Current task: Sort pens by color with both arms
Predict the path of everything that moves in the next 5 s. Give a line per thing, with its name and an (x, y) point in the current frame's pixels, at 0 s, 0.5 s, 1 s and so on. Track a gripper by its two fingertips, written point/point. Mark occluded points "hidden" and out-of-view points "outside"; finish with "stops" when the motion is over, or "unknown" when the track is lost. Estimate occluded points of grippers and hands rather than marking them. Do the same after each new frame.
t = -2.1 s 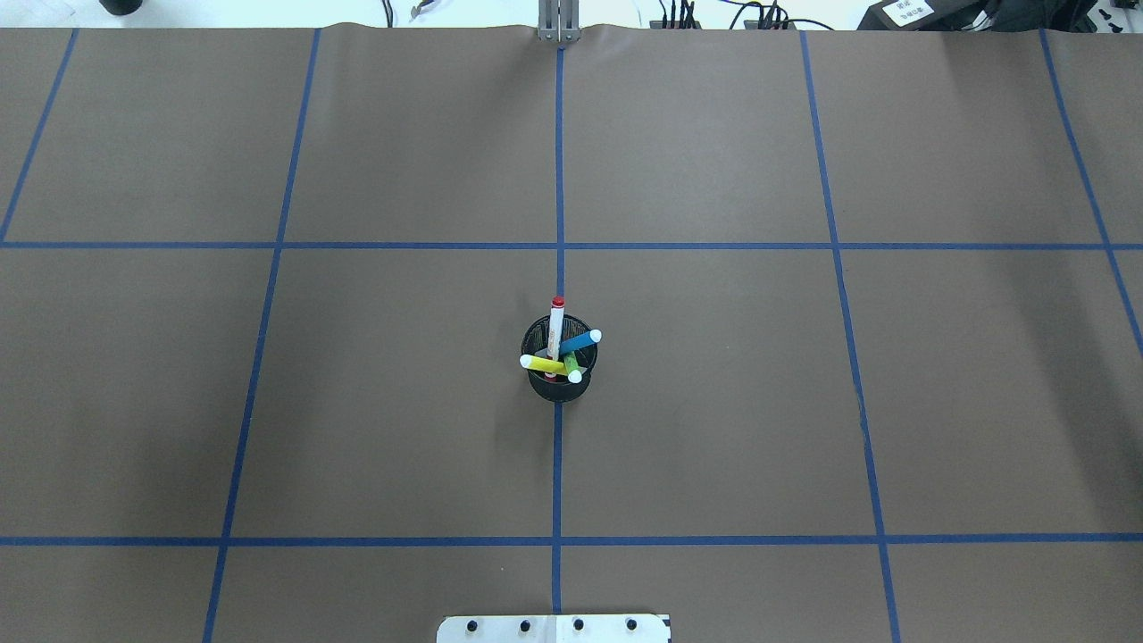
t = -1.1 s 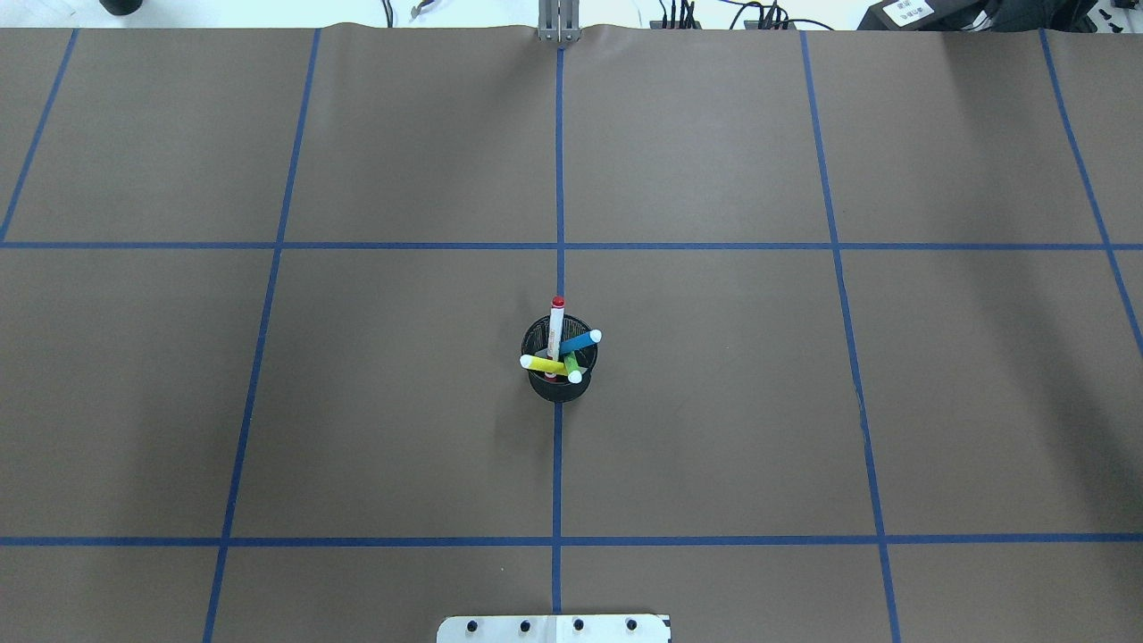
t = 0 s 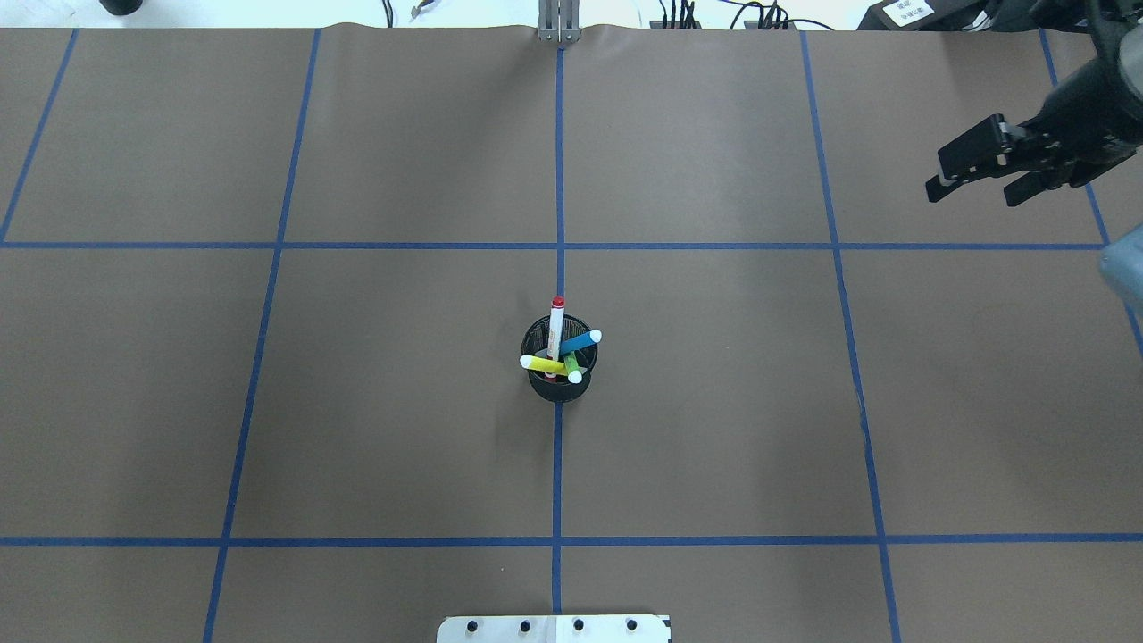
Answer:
blue pen: (570, 347) (570, 347) (570, 347) (570, 347) (570, 347) (570, 347) (570, 347) (569, 347) (563, 344) (564, 323) (584, 281)
robot's left gripper: outside outside/(31, 146) (61, 160)/(127, 167) (101, 170)/(167, 177) stops
robot's right gripper: (930, 196)/(1003, 200) (767, 238)/(846, 252) (667, 288)/(746, 301) (602, 294)/(671, 301) (577, 316)/(634, 318) (579, 323)/(615, 324) (576, 328)/(608, 328) (572, 338)/(597, 337) (577, 338)/(590, 338) (577, 315)/(589, 315) (602, 275)/(616, 276)

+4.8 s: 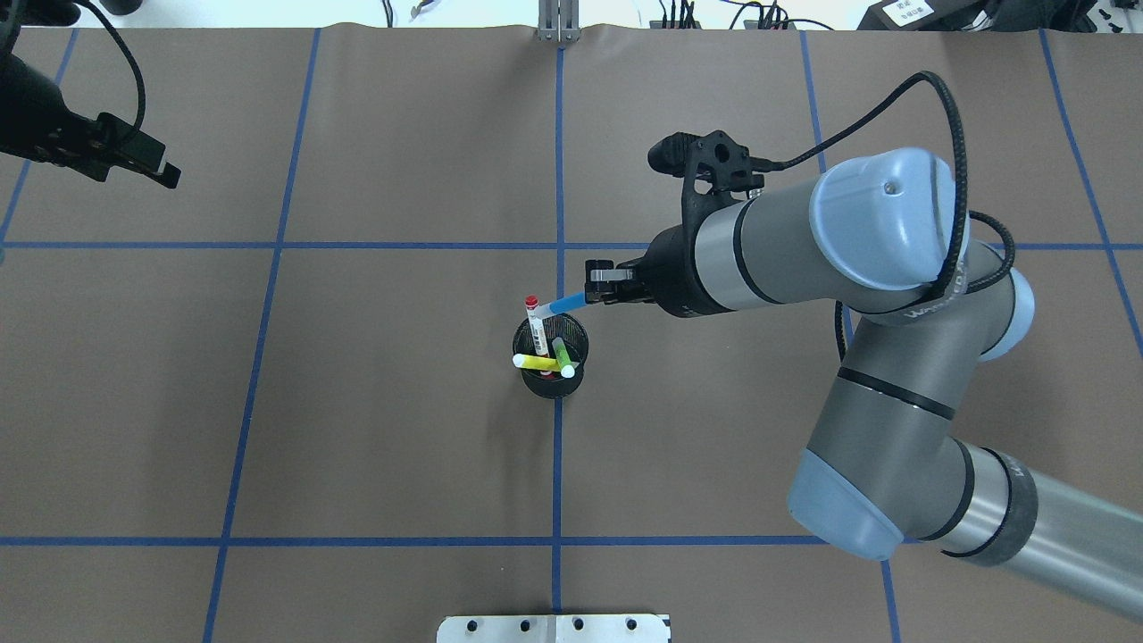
blue pen: (570, 302) (605, 250) hidden hidden (675, 113) hidden (625, 154) (608, 149) stops
robot's left gripper: (108, 174)/(174, 181) (109, 175)/(175, 182) (112, 177)/(178, 184) (116, 182)/(182, 189) (119, 183)/(185, 190) (122, 180)/(188, 187) (130, 173)/(196, 178) (219, 191)/(288, 188) (341, 232)/(417, 222) (439, 240)/(515, 229) (487, 275)/(543, 268)
robot's right gripper: (587, 294)/(601, 294) (620, 244)/(634, 246) (641, 186)/(655, 188) (651, 129)/(664, 132) (679, 120)/(691, 123) (681, 129)/(695, 133) (651, 126)/(706, 144) (659, 124)/(718, 144) (701, 121)/(763, 141) (763, 133)/(831, 144) (801, 137)/(870, 146)

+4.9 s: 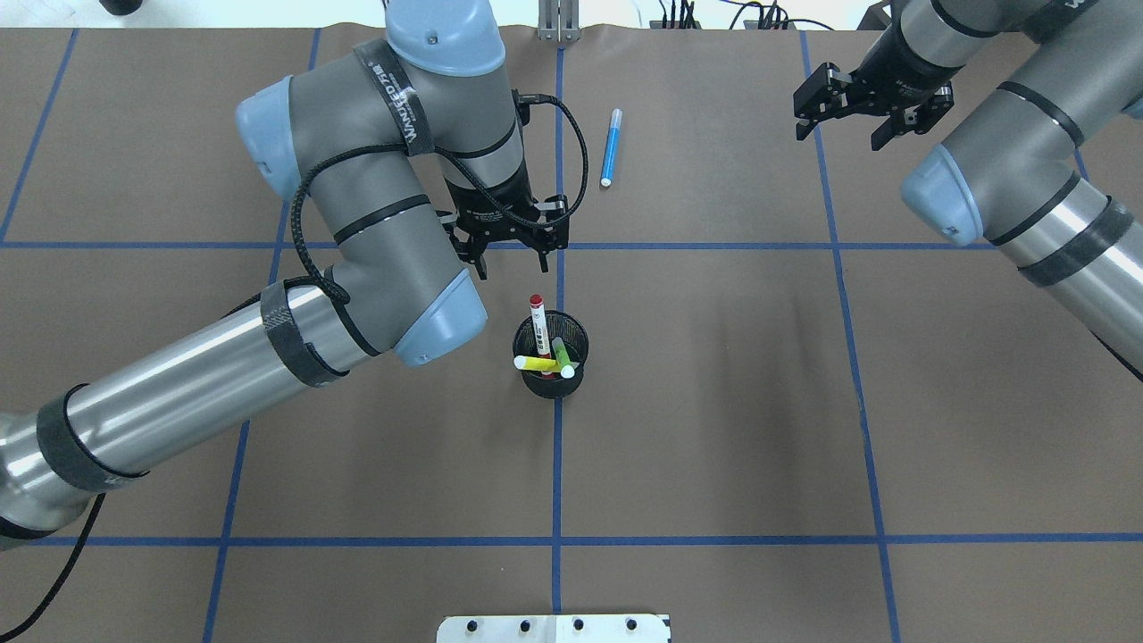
red and white marker: (541, 334) (541, 334) (541, 334) (543, 334) (545, 333) (549, 303) (546, 244) (550, 165) (567, 89) (572, 51) (573, 55)
yellow pen: (539, 363) (539, 363) (539, 363) (542, 365) (546, 368) (566, 361) (549, 355) stops
robot's left gripper: (483, 271)/(541, 264) (505, 294)/(547, 289) (522, 307)/(548, 304) (529, 308)/(549, 306) (533, 307)/(547, 305) (540, 281)/(555, 280) (526, 211)/(542, 210) (525, 136)/(541, 135) (540, 67)/(554, 64) (550, 33)/(563, 30) (549, 44)/(561, 41)

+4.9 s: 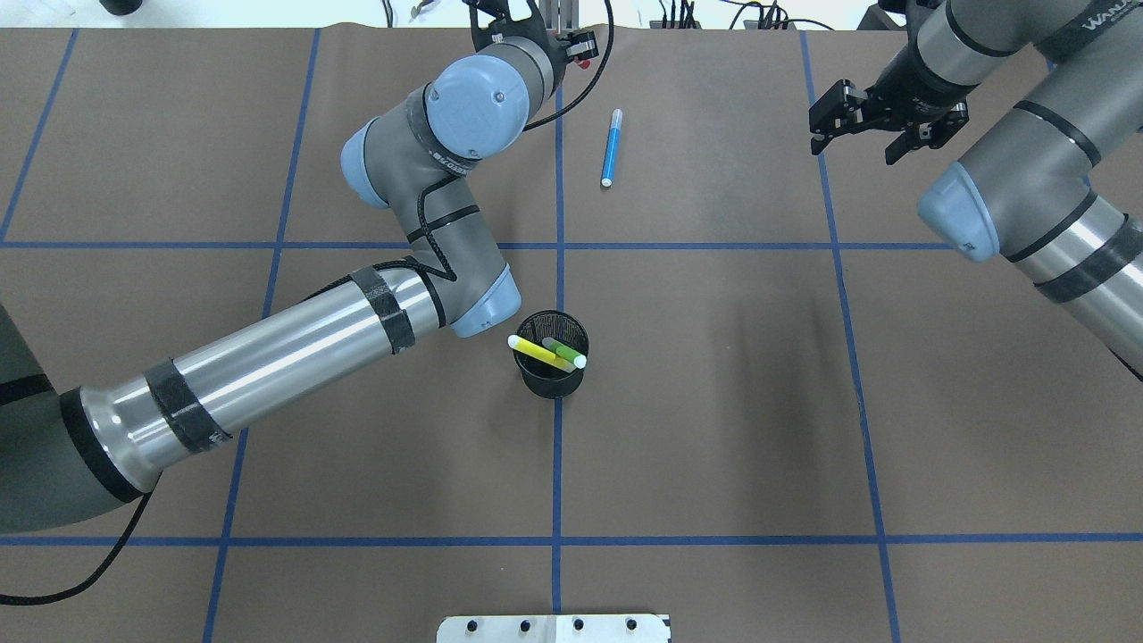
red and white marker: (573, 55) hidden (556, 87) (561, 142) (563, 163) stops
robot's left gripper: (550, 43)/(562, 40) (535, 47)/(547, 45) (537, 76)/(548, 73) (548, 100)/(569, 96) (542, 104)/(590, 94) (519, 119)/(581, 112) (439, 153)/(505, 155) (354, 177)/(427, 188) (310, 200)/(380, 212) (304, 205)/(374, 216) (303, 207)/(373, 219)
robot's right gripper: (815, 150)/(883, 159) (810, 150)/(877, 158) (804, 152)/(871, 159) (804, 152)/(872, 160) (804, 152)/(871, 159) (797, 145)/(864, 154) (781, 148)/(850, 160) (715, 194)/(785, 213) (620, 263)/(689, 284) (573, 331)/(629, 347) (564, 359)/(603, 368)

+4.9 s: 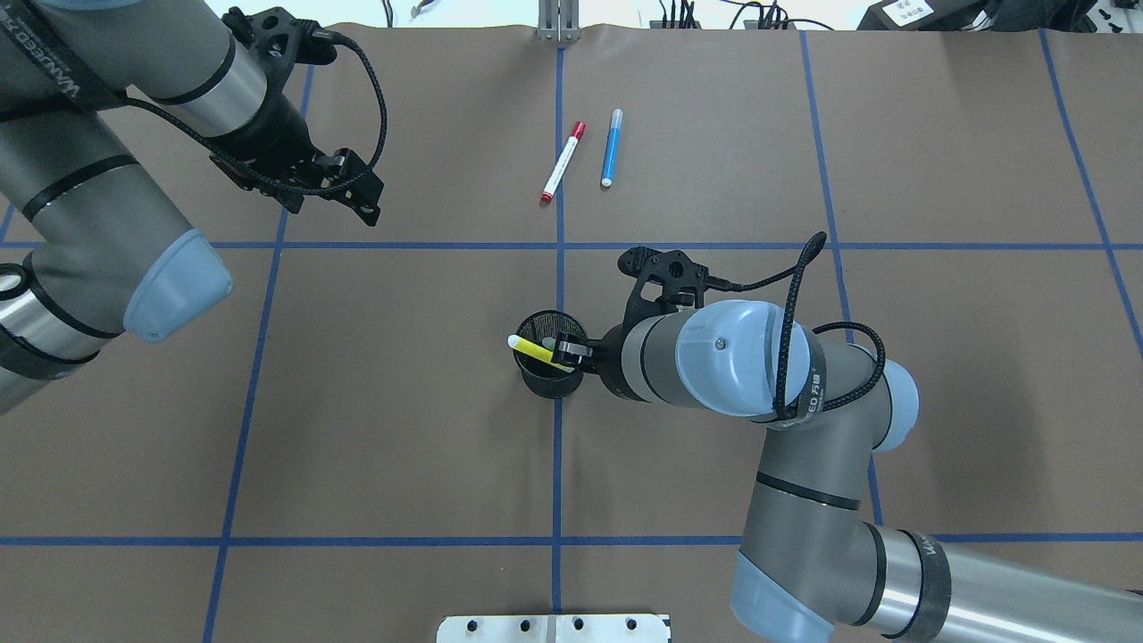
green pen: (564, 352) (564, 352) (564, 352) (564, 352) (564, 352) (563, 349) (572, 329) (583, 293) (586, 252) hidden (543, 88)
robot's left gripper: (303, 207)/(373, 219) (303, 208)/(373, 219) (304, 209)/(374, 221) (304, 209)/(374, 221) (305, 209)/(375, 221) (305, 209)/(375, 221) (306, 209)/(375, 221) (306, 209)/(376, 221) (288, 207)/(356, 223) (227, 185)/(291, 209) (197, 174)/(259, 201)
robot's right gripper: (565, 357)/(606, 367) (562, 363)/(593, 368) (566, 356)/(592, 358) (561, 354)/(584, 355) (563, 358)/(585, 359) (567, 359)/(580, 359) (571, 341)/(586, 342) (592, 311)/(608, 312) (578, 229)/(594, 231) (546, 151)/(560, 154) (536, 103)/(549, 105)

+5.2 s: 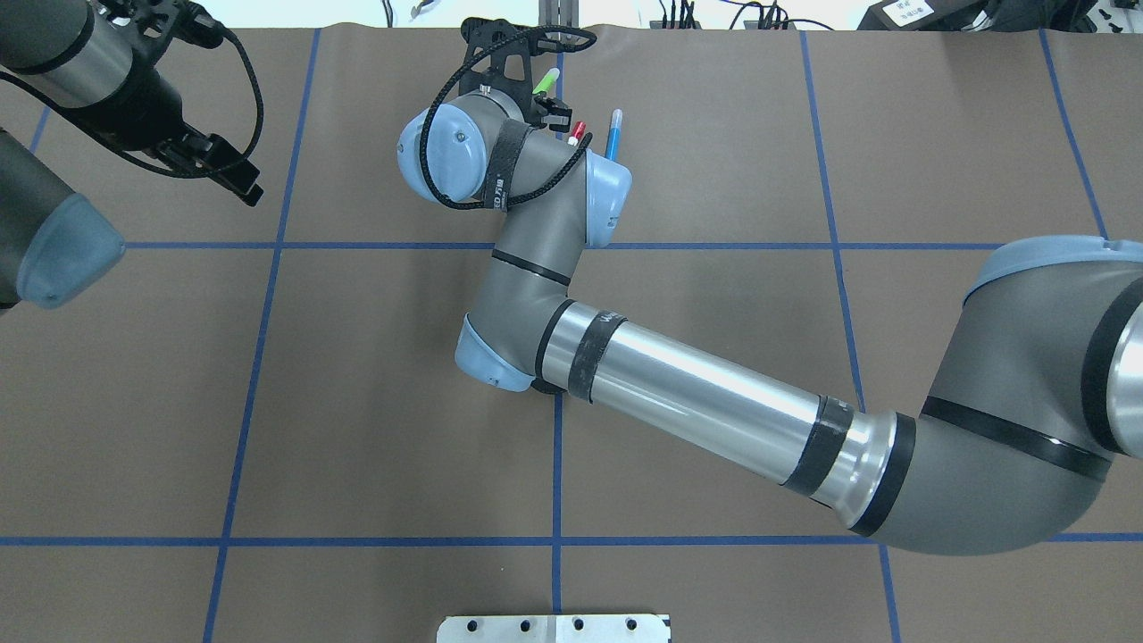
green pen: (543, 88) (541, 102) (537, 128) (534, 152) stops
robot's left gripper: (193, 172)/(255, 199) (191, 173)/(254, 199) (193, 174)/(255, 200) (196, 176)/(259, 201) (215, 175)/(283, 192) (305, 212)/(377, 218) (398, 271)/(470, 269) (448, 296)/(515, 288) (477, 313)/(532, 308) (497, 325)/(531, 322) (501, 326)/(529, 324)
robot's right gripper: (530, 97)/(542, 99) (527, 111)/(539, 113) (519, 121)/(541, 125) (498, 116)/(549, 126) (503, 100)/(566, 111) (563, 101)/(630, 108) (645, 147)/(716, 145) (707, 192)/(780, 182) (711, 198)/(785, 187) stops

